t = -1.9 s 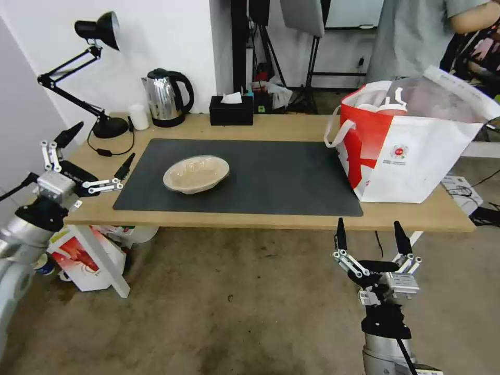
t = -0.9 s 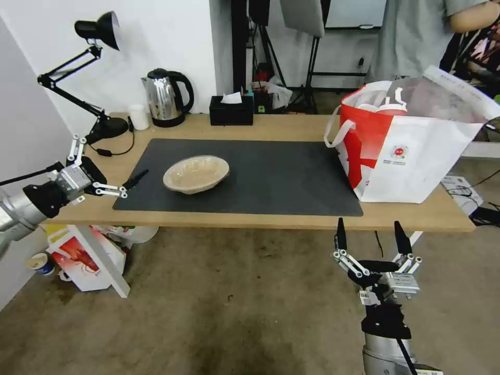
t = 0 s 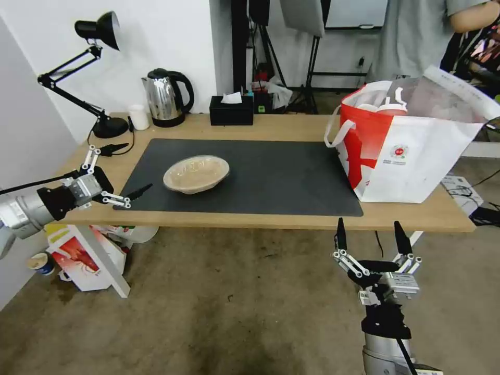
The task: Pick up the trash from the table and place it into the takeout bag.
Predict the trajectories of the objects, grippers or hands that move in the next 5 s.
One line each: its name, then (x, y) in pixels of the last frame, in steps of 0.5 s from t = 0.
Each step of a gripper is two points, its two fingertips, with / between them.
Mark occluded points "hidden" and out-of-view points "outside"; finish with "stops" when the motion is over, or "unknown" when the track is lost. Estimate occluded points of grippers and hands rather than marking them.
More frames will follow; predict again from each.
robot's left gripper: (128, 146)/(150, 184) (138, 150)/(156, 188) (154, 155)/(167, 193) (157, 156)/(169, 194) (160, 158)/(171, 195) (156, 160)/(167, 197) (149, 160)/(159, 196) (159, 161)/(168, 195) (166, 160)/(174, 194) (173, 161)/(179, 194) (174, 164)/(179, 197)

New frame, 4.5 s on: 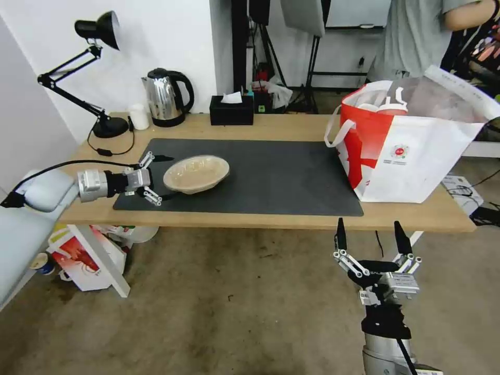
beige disposable bowl: (196, 174) (196, 174) (196, 174) (196, 174) (195, 173) (194, 173) (190, 170) (196, 158) (221, 134) (245, 110) (275, 89)
robot's left gripper: (173, 161)/(179, 194) (174, 164)/(179, 197) (169, 163)/(174, 195) (169, 163)/(174, 194) (173, 166)/(177, 197) (175, 178)/(177, 197) (176, 185)/(177, 188) (176, 179)/(176, 179) (193, 154)/(193, 155) (228, 127)/(228, 128) (256, 104)/(256, 105)

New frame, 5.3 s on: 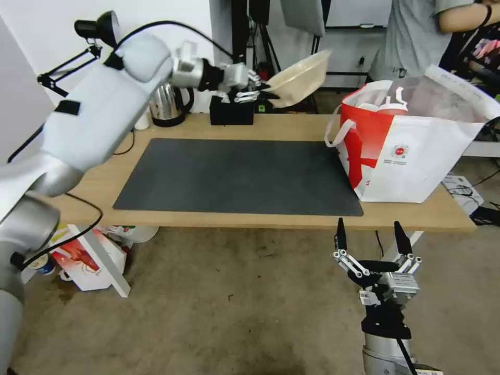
beige disposable bowl: (298, 80) (336, 77) (367, 74) (393, 72) (405, 73) (389, 93) hidden hidden hidden hidden hidden
robot's left gripper: (283, 95)/(283, 96) (317, 89)/(317, 90) (348, 82)/(348, 83) (371, 84)/(371, 85) (377, 88)/(377, 89) (380, 78)/(374, 97) (381, 65)/(368, 105) (372, 59)/(357, 103) (330, 39)/(323, 85) (275, 15)/(280, 63) outside/(223, 41)

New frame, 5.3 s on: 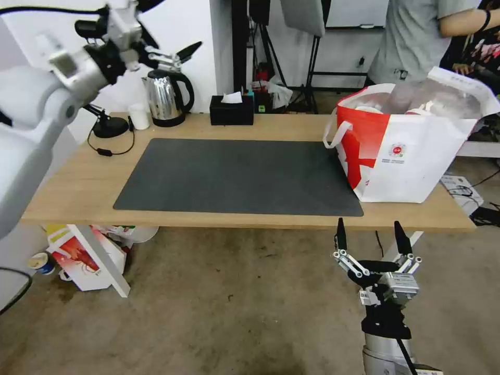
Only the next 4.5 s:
robot's left gripper: outside/(192, 42) (117, 21)/(161, 57) (79, 58)/(131, 81) (41, 121)/(98, 128) (52, 164)/(108, 170) (67, 206)/(119, 211) (82, 228)/(131, 234) (83, 231)/(132, 237) (80, 225)/(130, 231) (72, 225)/(123, 230)

